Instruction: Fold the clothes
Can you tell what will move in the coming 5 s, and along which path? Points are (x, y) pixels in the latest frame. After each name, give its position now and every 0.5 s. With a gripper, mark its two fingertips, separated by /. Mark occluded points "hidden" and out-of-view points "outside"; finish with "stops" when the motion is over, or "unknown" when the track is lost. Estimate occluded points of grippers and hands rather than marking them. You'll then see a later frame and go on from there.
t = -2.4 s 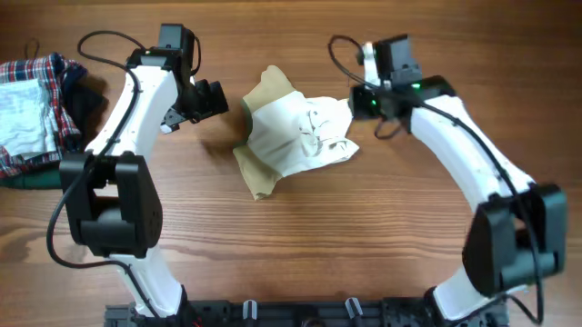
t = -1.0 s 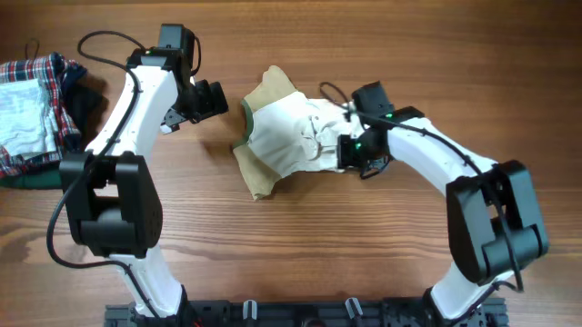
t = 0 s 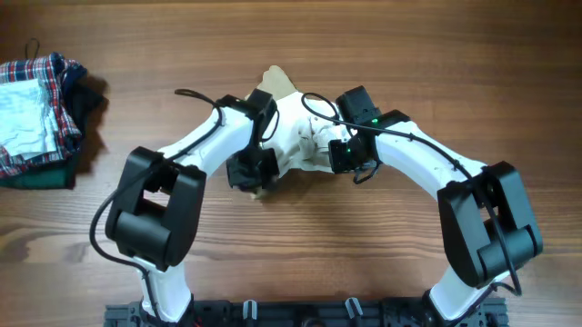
white shirt with tan sleeves: (290, 133) (290, 128) (289, 124) stops
robot's left gripper: (258, 192)/(266, 190) (253, 172)/(253, 172) (253, 142)/(253, 142) (252, 116)/(252, 116) (253, 118)/(254, 118) (242, 122)/(265, 120) (243, 93)/(255, 92) (270, 117)/(270, 117) (272, 122)/(272, 122) (250, 102)/(287, 98) (250, 113)/(278, 112)
robot's right gripper: (337, 164)/(341, 164) (341, 166)/(341, 166) (338, 149)/(339, 149) (346, 136)/(346, 136) (350, 132)/(350, 132) (343, 134)/(356, 137) (339, 124)/(361, 127) (344, 140)/(344, 140) (337, 144)/(337, 144) (332, 132)/(351, 134) (344, 136)/(359, 140)

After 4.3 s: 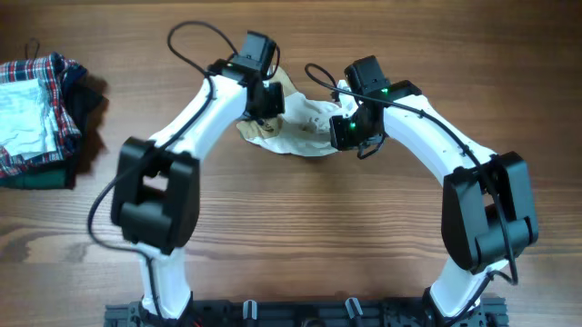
white shirt with tan sleeves: (291, 121) (291, 121) (291, 121) (291, 121) (291, 118) (291, 111) (295, 107) stops
robot's left gripper: (269, 112)/(274, 111) (250, 112)/(278, 110) (256, 112)/(273, 112) (262, 118)/(265, 118) (247, 109)/(247, 109) (247, 82)/(247, 82) (250, 69)/(250, 69) (254, 78)/(255, 78) (245, 71)/(248, 71) (268, 86)/(268, 86) (264, 63)/(280, 61)
robot's right gripper: (333, 143)/(339, 142) (342, 130)/(358, 135) (343, 136)/(360, 141) (351, 134)/(354, 135) (360, 131)/(360, 131) (363, 117)/(364, 117) (374, 105)/(374, 105) (375, 107)/(375, 107) (364, 91)/(373, 91) (329, 118)/(330, 118) (334, 118)/(334, 118)

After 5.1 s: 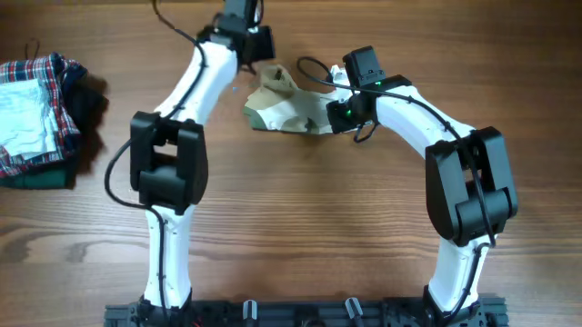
white shirt with tan sleeves: (297, 107) (299, 108) (298, 106) (295, 103) (293, 102) (291, 102) (292, 102) (293, 102) (306, 105) (333, 109) (332, 108)
robot's left gripper: (256, 51)/(274, 48) (287, 101)/(289, 101) (280, 99)/(286, 98) (267, 70)/(276, 69) (268, 93)/(269, 93) (217, 81)/(243, 75) (212, 94)/(244, 86) (213, 101)/(243, 94) (220, 101)/(250, 95) (237, 98)/(268, 94) (237, 98)/(268, 93)
robot's right gripper: (335, 120)/(335, 120) (334, 117)/(334, 117) (388, 118)/(388, 118) (347, 87)/(347, 87) (338, 105)/(338, 105) (338, 77)/(362, 70) (337, 108)/(346, 106) (342, 110)/(343, 110) (354, 114)/(355, 114) (391, 116)/(393, 116) (350, 105)/(351, 105)

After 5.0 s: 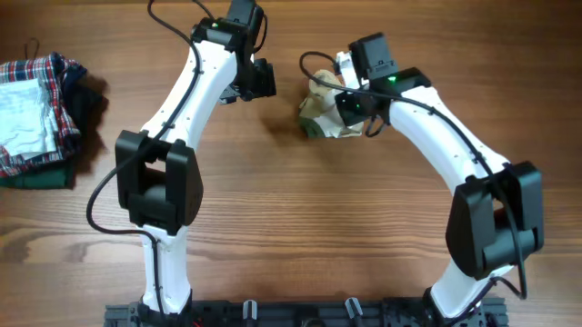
white shirt with tan sleeves: (332, 108) (334, 107) (339, 112) (344, 114) (345, 113) (333, 107) (326, 106) stops
robot's left gripper: (237, 98)/(268, 93) (293, 90)/(293, 90) (349, 111)/(349, 111) (365, 102)/(365, 102) (368, 104)/(368, 104) (337, 83)/(340, 82) (284, 78)/(286, 77) (290, 65)/(292, 65) (314, 111)/(315, 111) (328, 77)/(329, 77) (326, 64)/(348, 67)
robot's right gripper: (350, 105)/(351, 105) (368, 100)/(369, 100) (395, 109)/(396, 109) (390, 111)/(392, 111) (382, 106)/(383, 106) (349, 98)/(351, 97) (324, 105)/(333, 100) (340, 88)/(381, 82) (405, 89)/(448, 98) stops

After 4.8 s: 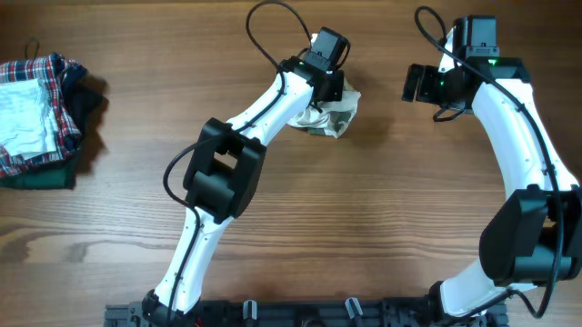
white shirt with tan sleeves: (323, 107) (321, 107) (318, 107) (315, 106) (244, 64) (99, 63) (41, 105) (32, 118) (27, 124) (22, 129) (27, 126)
robot's left gripper: (324, 86)/(331, 87) (322, 92)/(351, 102) (322, 110)/(352, 124) (324, 112)/(345, 123) (272, 57)/(273, 58) (55, 50)/(56, 49) (16, 116)/(17, 115) outside (22, 84)/(22, 84) outside (21, 108)/(22, 105)

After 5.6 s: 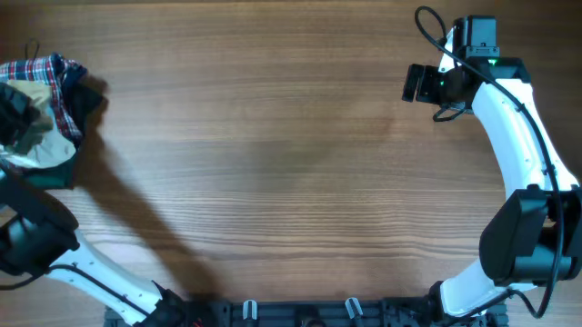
robot's left gripper: (37, 117)/(40, 112) (33, 16)/outside (53, 13)/outside (54, 14)/outside (54, 14)/outside (54, 15)/outside (54, 14)/outside (54, 14)/outside (54, 14)/outside (54, 14)/outside (96, 14)/outside
robot's right gripper: (406, 89)/(449, 97) (406, 89)/(449, 97) (406, 89)/(449, 97) (399, 72)/(447, 76) (516, 278)/outside (436, 157)/(494, 149) (424, 158)/(476, 154) (422, 160)/(471, 158) (413, 166)/(459, 166) stops

